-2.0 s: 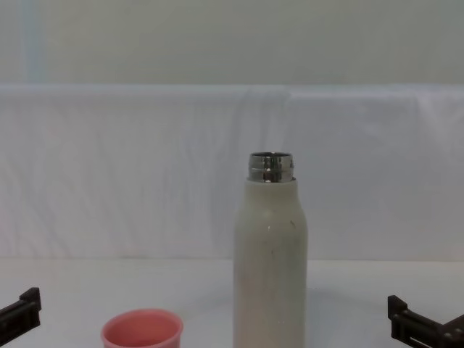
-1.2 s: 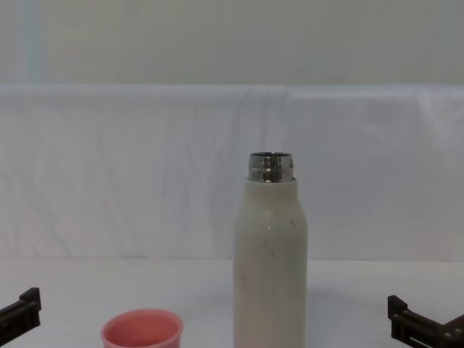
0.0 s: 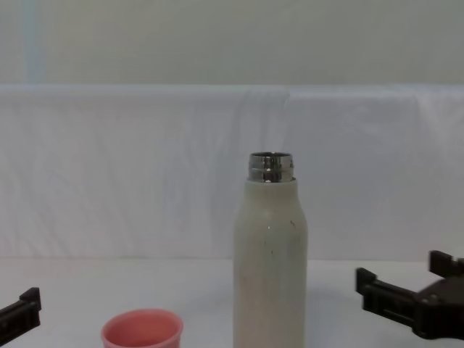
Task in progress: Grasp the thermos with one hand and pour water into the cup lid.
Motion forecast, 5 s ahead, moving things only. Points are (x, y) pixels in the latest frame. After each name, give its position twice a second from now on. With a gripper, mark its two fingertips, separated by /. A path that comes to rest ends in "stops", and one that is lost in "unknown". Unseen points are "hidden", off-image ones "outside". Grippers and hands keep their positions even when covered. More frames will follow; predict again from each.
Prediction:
right gripper: (361, 280)/(434, 262) (304, 277)/(368, 260) (277, 280)/(338, 264) (260, 278)/(319, 261) (251, 275)/(308, 256) (242, 268)/(300, 249) (237, 268)/(294, 250) (233, 271)/(290, 253) (231, 271)/(287, 254) (231, 270)/(285, 255) (237, 267)/(290, 252)

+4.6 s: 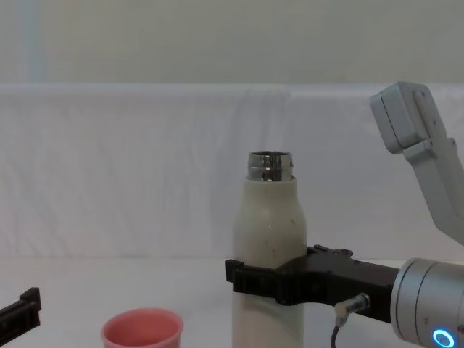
cream thermos bottle: (269, 265) (276, 262) (282, 259) (302, 244) (313, 244) (292, 246) (278, 259) (268, 268) (259, 270) (256, 271) (255, 272)
right gripper: (231, 270)/(285, 255) (238, 266)/(292, 251) (245, 261)/(298, 247) (264, 244)/(319, 223) (270, 256)/(314, 210) (255, 270)/(285, 210) (249, 290)/(268, 222) (245, 300)/(258, 229) (240, 309)/(250, 232) (239, 311)/(245, 231) (240, 312)/(243, 232)

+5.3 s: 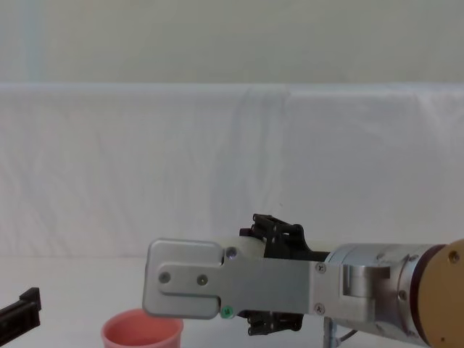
cream thermos bottle: (254, 273) (254, 271) (254, 269) (250, 265) (247, 261) (250, 259) stops
right gripper: (240, 313)/(242, 232) (241, 313)/(241, 231) (242, 312)/(240, 231) (239, 309)/(234, 228) (237, 305)/(230, 224) (241, 303)/(232, 223) stops

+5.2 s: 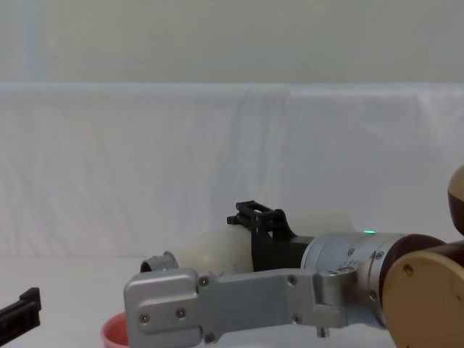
cream thermos bottle: (249, 257) (249, 258) (250, 259) (255, 255) (263, 244) (289, 235) (305, 228) (288, 225) (259, 232) (245, 242) (247, 250)
right gripper: (241, 301)/(230, 220) (242, 302)/(230, 222) (243, 303)/(231, 224) (246, 300)/(235, 220) (248, 286)/(247, 206) (262, 267)/(276, 198) (269, 247)/(299, 191) (250, 226)/(298, 195) (220, 228)/(271, 206) (207, 239)/(257, 221) (209, 250)/(259, 234)

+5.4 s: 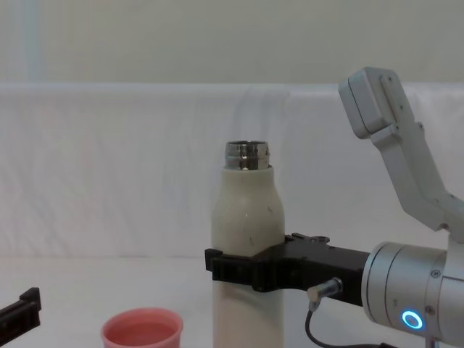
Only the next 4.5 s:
right gripper: (210, 260)/(261, 244) (209, 265)/(260, 249) (210, 269)/(261, 253) (210, 269)/(262, 252) (210, 269)/(263, 252) (217, 269)/(273, 251) (237, 275)/(294, 256) (262, 286)/(320, 264) (267, 309)/(327, 286) (267, 336)/(330, 311)

